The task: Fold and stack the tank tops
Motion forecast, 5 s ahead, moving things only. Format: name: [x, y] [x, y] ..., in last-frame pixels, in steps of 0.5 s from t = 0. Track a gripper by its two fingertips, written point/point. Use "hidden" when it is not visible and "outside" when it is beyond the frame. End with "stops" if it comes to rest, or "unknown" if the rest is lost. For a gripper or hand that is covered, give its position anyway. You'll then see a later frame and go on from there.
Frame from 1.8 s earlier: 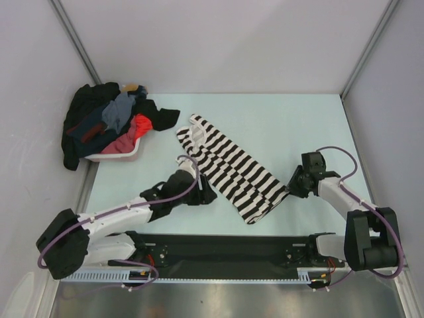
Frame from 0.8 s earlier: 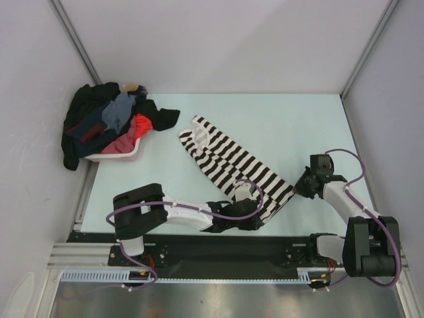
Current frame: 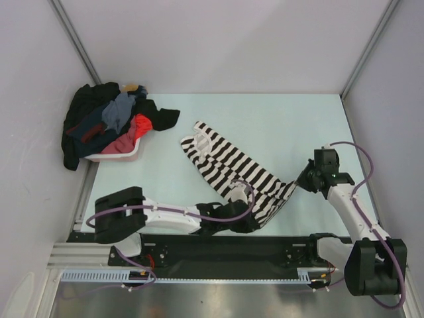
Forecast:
black-and-white striped tank top: [237, 176] [230, 167] [227, 164] [224, 161] [224, 161] [223, 159] stops
robot's left gripper: [259, 225]/[259, 225] [240, 198]/[240, 198] [220, 185]/[220, 185] [207, 176]/[207, 176] [205, 179]/[205, 179] [202, 176]/[202, 176] [186, 178]/[200, 173] [178, 176]/[195, 171] [181, 155]/[196, 151] [178, 146]/[190, 142] [183, 140]/[186, 139]
robot's right gripper: [296, 183]/[296, 183] [277, 162]/[277, 162] [259, 146]/[259, 146] [248, 135]/[248, 135] [244, 141]/[244, 141] [241, 137]/[241, 137] [239, 139]/[249, 143] [252, 160]/[261, 163] [252, 166]/[258, 168] [254, 168]/[255, 168] [255, 169]/[255, 169]

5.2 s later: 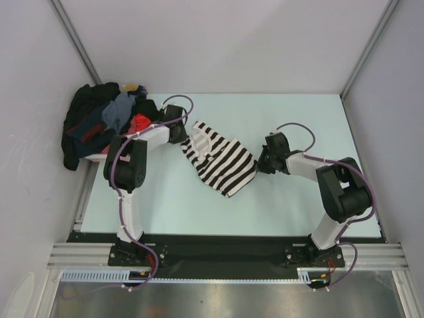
black-and-white striped tank top: [221, 159] [220, 160] [222, 162] [222, 162] [223, 162] [223, 162] [223, 164] [223, 169] [229, 172] [225, 166] [232, 172]
robot's left gripper: [183, 140]/[183, 140] [166, 141]/[174, 137] [165, 150]/[179, 144] [195, 180]/[209, 178] [211, 198]/[225, 197] [219, 202]/[228, 200] [225, 200]/[225, 200] [232, 210]/[232, 210] [239, 206]/[239, 206] [229, 193]/[229, 193] [234, 202]/[234, 202]
robot's right gripper: [256, 169]/[256, 169] [258, 176]/[258, 176] [255, 175]/[260, 176] [262, 171]/[265, 172] [262, 172]/[263, 173] [262, 173]/[262, 173] [263, 174]/[263, 174] [267, 175]/[267, 175] [275, 166]/[275, 166] [261, 147]/[261, 147] [265, 153]/[265, 153]

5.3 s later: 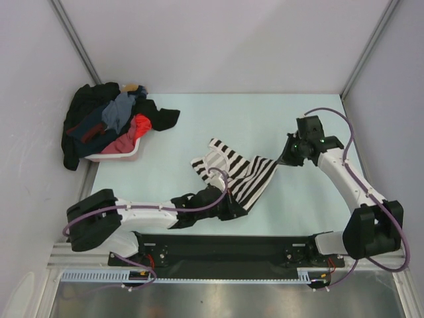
black-and-white striped tank top: [237, 176] [246, 181] [245, 180] [240, 177] [234, 172] [230, 169] [230, 161] [230, 161] [230, 154] [229, 149] [228, 147]
robot's left gripper: [247, 213]/[247, 213] [266, 222]/[266, 222] [248, 206]/[248, 206] [230, 193]/[230, 193] [216, 185]/[216, 185] [203, 179]/[203, 179] [202, 170]/[202, 170] [202, 161]/[202, 161] [203, 153]/[203, 153] [204, 144]/[204, 144] [185, 145]/[200, 136]
robot's right gripper: [279, 162]/[279, 162] [287, 163]/[287, 163] [277, 155]/[277, 155] [257, 142]/[257, 142] [245, 138]/[245, 138] [236, 135]/[236, 135] [234, 130]/[234, 130] [243, 135]/[243, 135] [247, 123]/[247, 123] [247, 116]/[247, 117] [244, 117]/[249, 121]

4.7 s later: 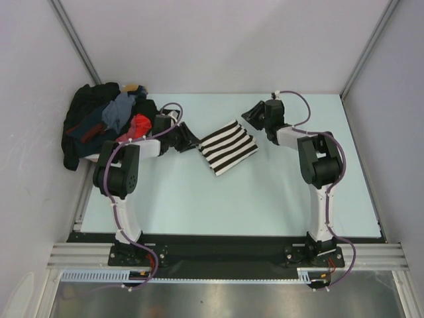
black-and-white striped tank top: [228, 147] [228, 147] [228, 147] [229, 147] [228, 147] [228, 148] [227, 148] [227, 148] [231, 148] [264, 147] [319, 146]
robot's left gripper: [195, 146]/[201, 142] [186, 138]/[200, 131] [213, 139]/[216, 137] [199, 141]/[209, 136] [202, 133]/[215, 130] [193, 137]/[206, 134] [189, 142]/[202, 140] [180, 149]/[194, 147] [178, 150]/[192, 148] [178, 151]/[193, 149] [180, 153]/[195, 151]
robot's right gripper: [243, 115]/[247, 119] [246, 120]/[248, 121] [241, 138]/[241, 138] [250, 142]/[251, 143] [237, 147]/[237, 147] [215, 164]/[215, 164] [221, 167]/[221, 168] [249, 156]/[255, 160] [252, 151]/[257, 156] [289, 146]/[289, 146] [337, 151]/[339, 159]

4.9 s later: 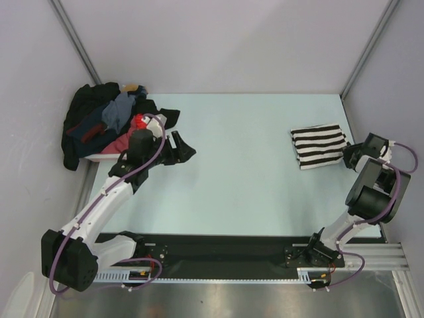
navy tank top with maroon trim: [91, 133] [91, 133] [91, 133] [91, 133] [91, 133] [91, 133] [93, 129] [90, 115] [99, 184] [140, 195] [202, 169]
robot's left gripper: [181, 153]/[195, 151] [177, 155]/[193, 153] [149, 138]/[169, 130] [94, 117]/[110, 100] [86, 126]/[98, 111] [87, 130]/[87, 130] [71, 88]/[71, 88] [32, 55]/[32, 55] outside [161, 45]/[161, 45] [227, 75]/[251, 72]
robot's right gripper: [342, 149]/[344, 156] [349, 152]/[353, 171] [314, 131]/[327, 146] [256, 159]/[269, 163] [256, 160]/[269, 164] [256, 160]/[270, 164] [257, 161]/[271, 165] [257, 162]/[271, 166] [257, 163]/[271, 166] [258, 162]/[272, 166] [263, 160]/[279, 165]

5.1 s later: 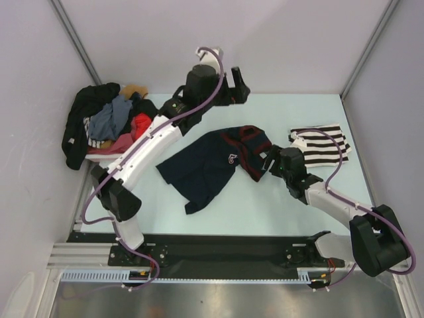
navy tank top with maroon trim: [213, 164] [213, 164] [213, 164] [213, 164] [213, 164] [213, 164] [213, 164] [213, 164] [216, 164] [225, 168] [228, 171]
robot's left gripper: [225, 91]/[248, 90] [169, 144]/[191, 141] [172, 176]/[193, 174] [173, 180]/[193, 179] [173, 180]/[193, 179] [174, 181]/[194, 180] [174, 181]/[194, 180] [178, 191]/[197, 189] [182, 198]/[199, 197] [185, 214]/[198, 213] [190, 223]/[201, 223]
robot's right gripper: [264, 160]/[279, 165] [252, 155]/[265, 157] [221, 130]/[231, 129] [221, 138]/[230, 137] [218, 137]/[227, 135] [218, 135]/[225, 133] [221, 137]/[222, 137] [229, 135]/[229, 135] [275, 156]/[275, 156] [302, 169]/[302, 169] [300, 169]/[300, 169]

